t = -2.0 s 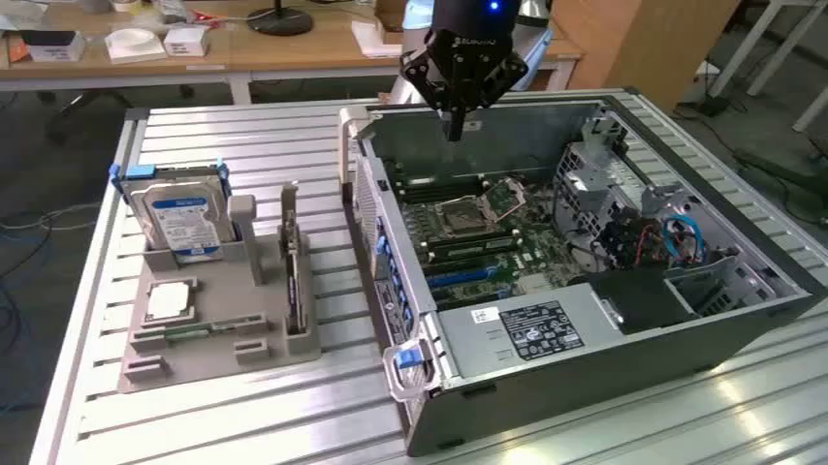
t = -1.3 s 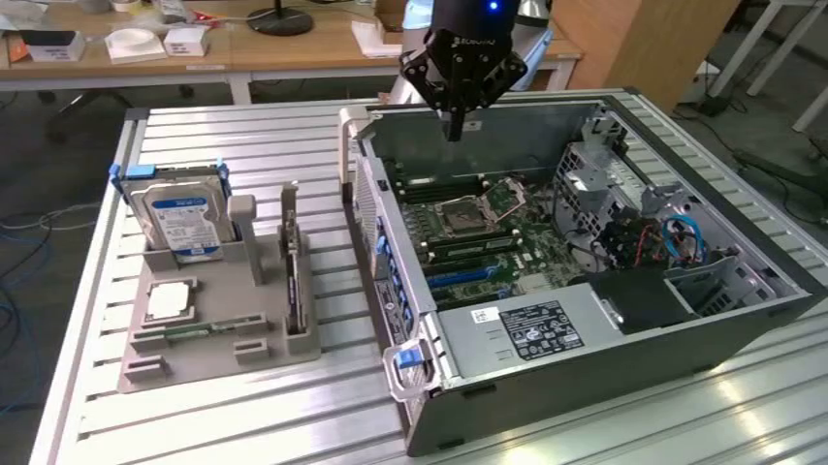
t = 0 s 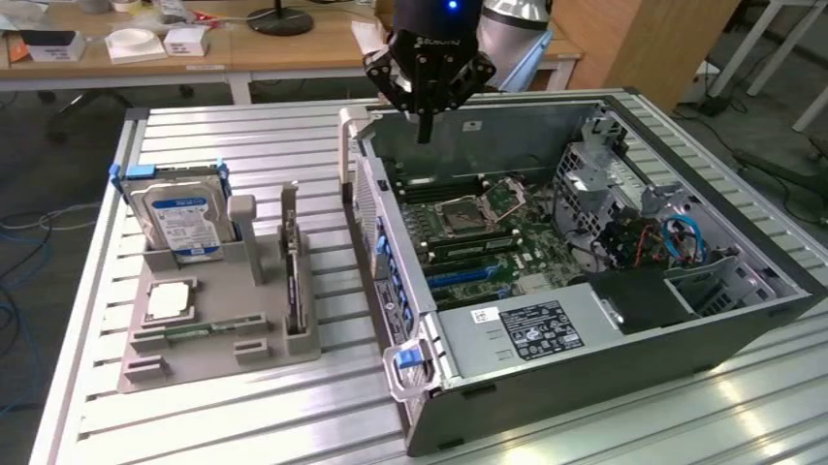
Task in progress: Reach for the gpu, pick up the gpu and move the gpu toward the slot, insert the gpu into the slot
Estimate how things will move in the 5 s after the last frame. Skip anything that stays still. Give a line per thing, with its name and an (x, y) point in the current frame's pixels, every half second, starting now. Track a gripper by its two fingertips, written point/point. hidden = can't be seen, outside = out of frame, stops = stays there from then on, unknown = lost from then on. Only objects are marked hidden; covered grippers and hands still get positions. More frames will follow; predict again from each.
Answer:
gripper: (420, 141)/(420, 141) (404, 143)/(404, 143) (388, 144)/(388, 144) (371, 146)/(370, 146) (355, 147)/(355, 147) (338, 149)/(337, 149) (321, 150)/(320, 150) (304, 152)/(304, 152) (289, 153)/(289, 153) (272, 155)/(272, 155) (260, 156)/(259, 156)

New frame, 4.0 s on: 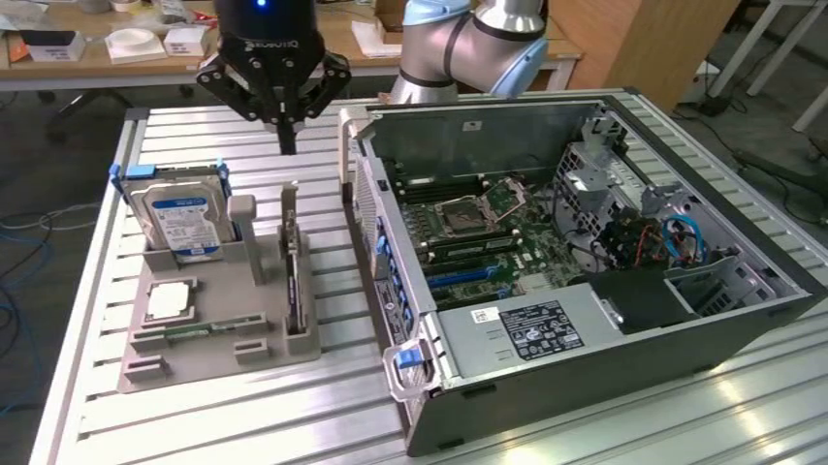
gripper: (289, 153)/(289, 153) (272, 155)/(272, 155) (260, 156)/(259, 156) (260, 156)/(259, 156) (260, 156)/(259, 156) (260, 156)/(259, 156) (270, 155)/(249, 157) (277, 154)/(238, 157) (277, 154)/(237, 159) (276, 158)/(236, 163) (277, 170)/(238, 176)

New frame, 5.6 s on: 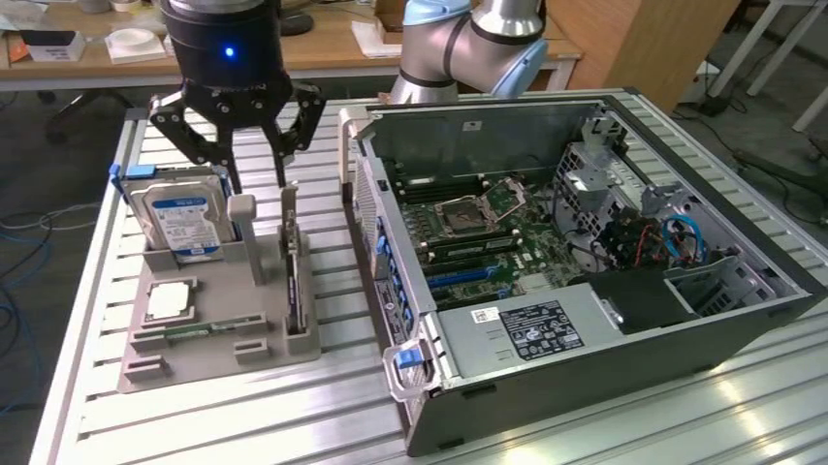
gripper: (279, 185)/(240, 192) (280, 194)/(242, 200) (282, 200)/(244, 206) (285, 205)/(247, 211) (287, 213)/(249, 219) (289, 222)/(252, 228) (298, 226)/(261, 232) (301, 232)/(265, 237) (302, 238)/(266, 244) (303, 245)/(268, 250) (304, 252)/(269, 258)

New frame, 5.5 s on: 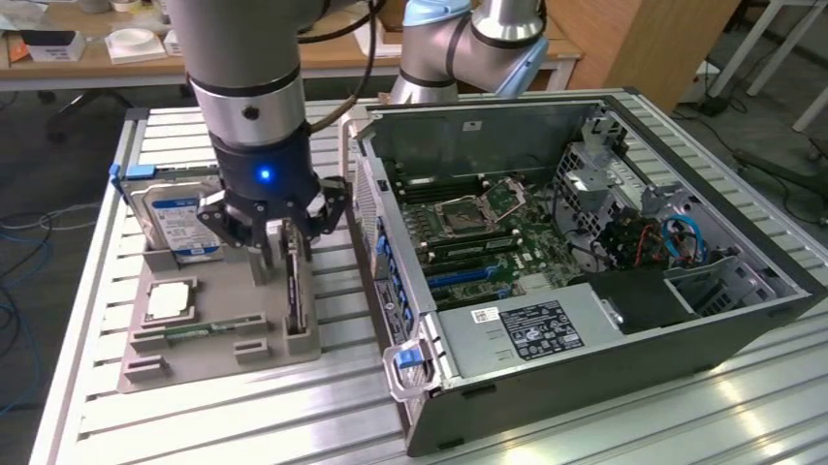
gripper: (306, 259)/(271, 264) (311, 263)/(276, 269) (311, 266)/(277, 271) (312, 268)/(278, 273) (312, 271)/(277, 276) (312, 275)/(278, 280) stops

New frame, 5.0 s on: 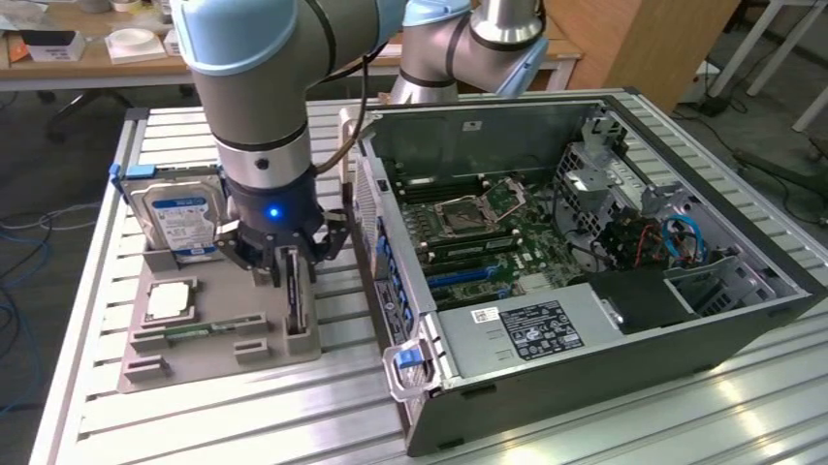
graphics card: (294, 269) (294, 269) (294, 269) (294, 270) (294, 270) (295, 271) (295, 271) (295, 271) (294, 268) (292, 260) (289, 249)
gripper: (311, 280)/(279, 284) (309, 281)/(276, 285) (308, 282)/(276, 286) (309, 282)/(278, 286) (310, 282)/(278, 286) (304, 283)/(284, 286) (301, 284)/(287, 285) (301, 284)/(287, 285) (300, 282)/(286, 283) (298, 270)/(284, 272) (297, 260)/(282, 262)

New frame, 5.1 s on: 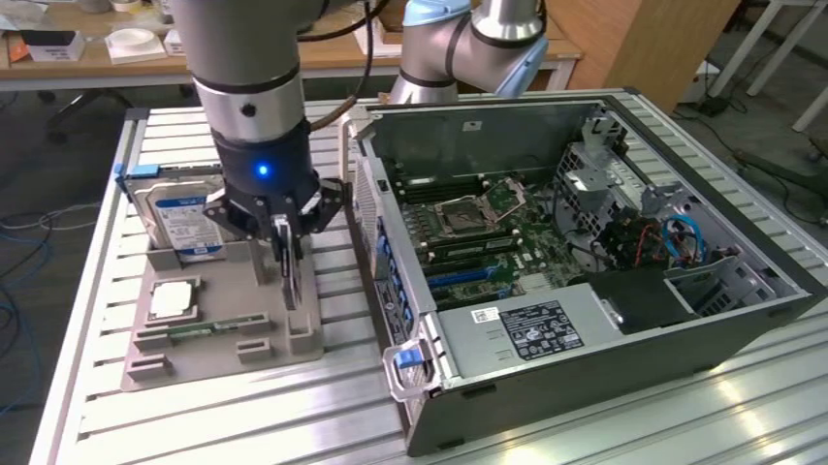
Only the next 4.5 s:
graphics card: (288, 247) (286, 237) (284, 229) (284, 223) (283, 217) (283, 211) (282, 205) (281, 201) (280, 197) (279, 194)
gripper: (297, 258)/(282, 260) (295, 247)/(280, 249) (294, 238)/(278, 240) (294, 232)/(278, 234) (294, 221)/(277, 223) (292, 214)/(276, 216) (292, 209)/(275, 210) (293, 215)/(276, 217) (293, 213)/(275, 215) (291, 197)/(273, 199)

